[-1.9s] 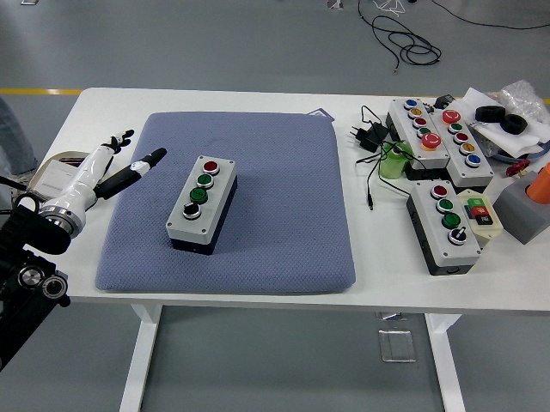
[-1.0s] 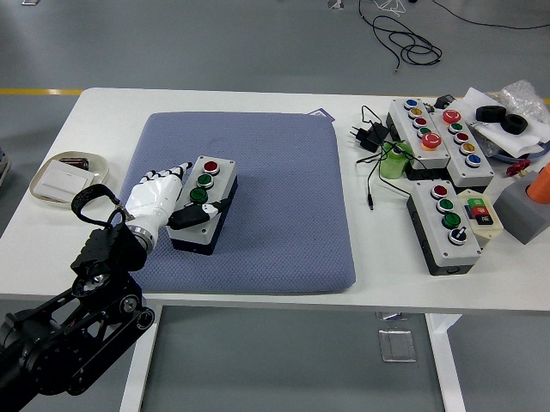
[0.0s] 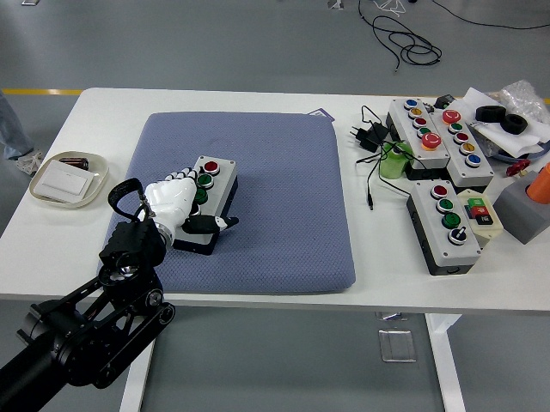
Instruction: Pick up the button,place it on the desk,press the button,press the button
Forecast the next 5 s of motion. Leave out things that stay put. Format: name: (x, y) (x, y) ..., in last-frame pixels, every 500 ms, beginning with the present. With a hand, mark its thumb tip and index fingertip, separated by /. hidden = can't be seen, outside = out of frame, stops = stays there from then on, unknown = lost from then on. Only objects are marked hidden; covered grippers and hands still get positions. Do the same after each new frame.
grey push-button box: (202, 204) (201, 204) (200, 208) (200, 210) (212, 196) (236, 201) (241, 207) (239, 214) (235, 219) (230, 225) (230, 225)
white and black robot hand: (237, 221)/(201, 170) (226, 223)/(196, 169) (214, 227)/(194, 169) (212, 228)/(196, 173) (216, 216)/(218, 161) (232, 224)/(255, 169) (236, 229)/(262, 177) (235, 235)/(261, 184) (233, 239)/(257, 190) (226, 246)/(248, 198) (240, 221)/(248, 159)

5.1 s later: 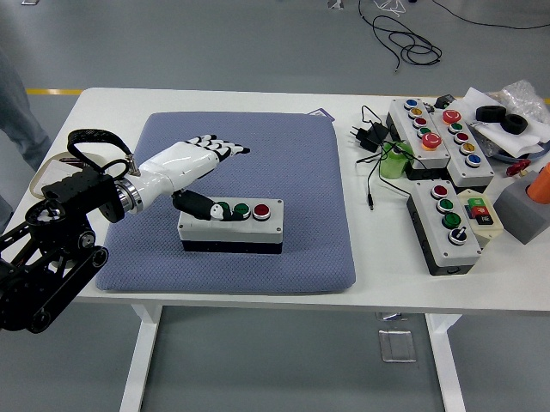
white and black robot hand: (242, 216)/(248, 151) (265, 174)/(255, 110) (263, 207)/(249, 191) (259, 222)/(247, 203) (253, 231)/(239, 207) (264, 223)/(253, 203) (283, 230)/(273, 207) (272, 236)/(260, 209) (268, 227)/(257, 202) (265, 181)/(253, 154) (185, 108)/(166, 77)

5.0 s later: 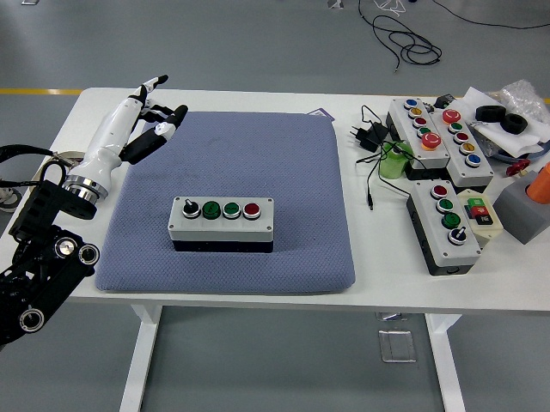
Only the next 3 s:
white and black robot hand: (185, 108)/(166, 77) (143, 136)/(144, 129) (94, 122)/(117, 128) (97, 121)/(121, 128) (95, 119)/(119, 125) stops

